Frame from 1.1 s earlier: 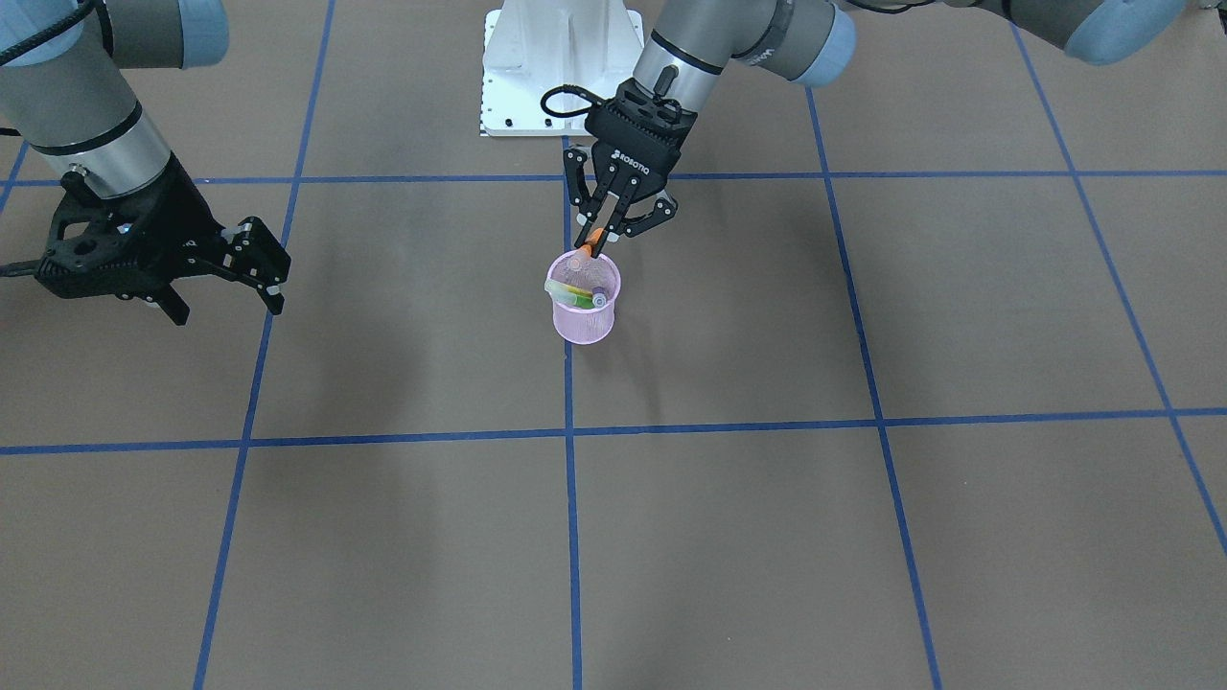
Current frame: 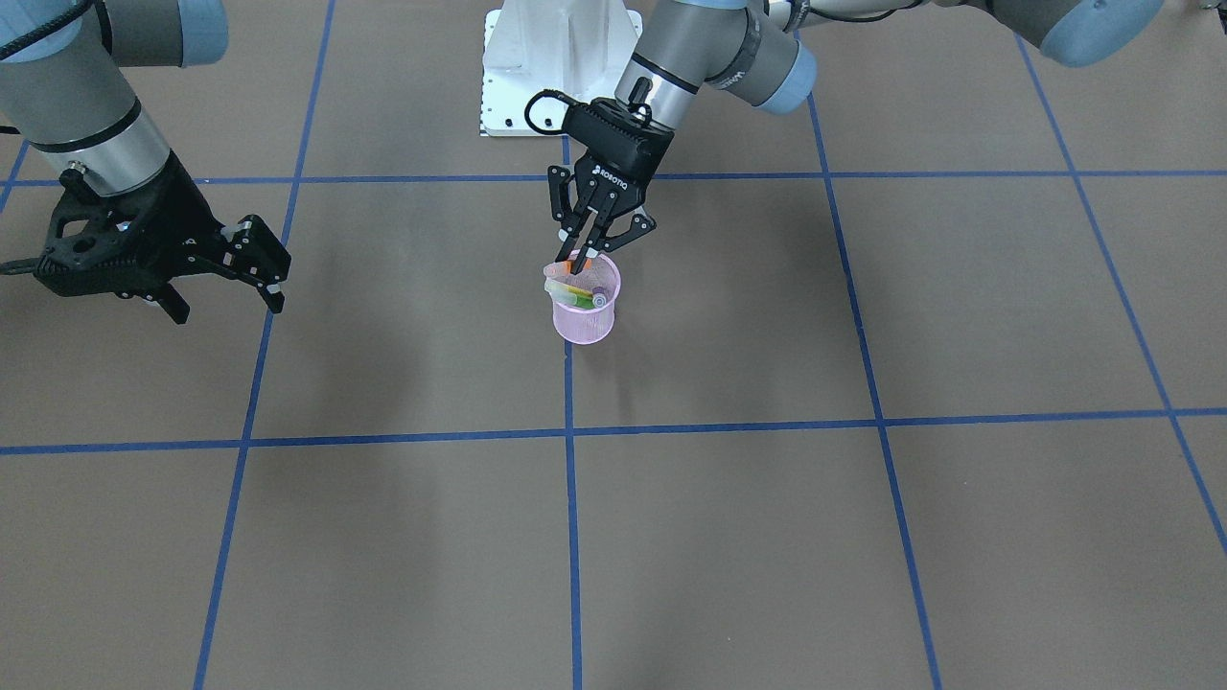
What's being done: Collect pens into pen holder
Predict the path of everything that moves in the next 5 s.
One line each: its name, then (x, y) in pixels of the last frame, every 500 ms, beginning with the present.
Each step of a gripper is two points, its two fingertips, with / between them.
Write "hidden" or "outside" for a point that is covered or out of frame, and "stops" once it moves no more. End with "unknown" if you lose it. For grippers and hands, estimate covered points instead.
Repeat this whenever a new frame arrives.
orange pen: (579, 278) (580, 291) (582, 304) (583, 314) stops
robot's left gripper: (573, 272)/(562, 265) (585, 276)/(547, 250) (698, 287)/(636, 250) (911, 336)/(844, 308) (1152, 354)/(1071, 337) (1221, 296)/(1155, 293) outside/(1187, 282) outside/(1220, 281) outside outside outside/(1225, 248)
robot's right gripper: (279, 308)/(192, 318) (276, 309)/(189, 318) (224, 319)/(134, 327) (51, 335)/outside outside outside outside outside outside outside outside

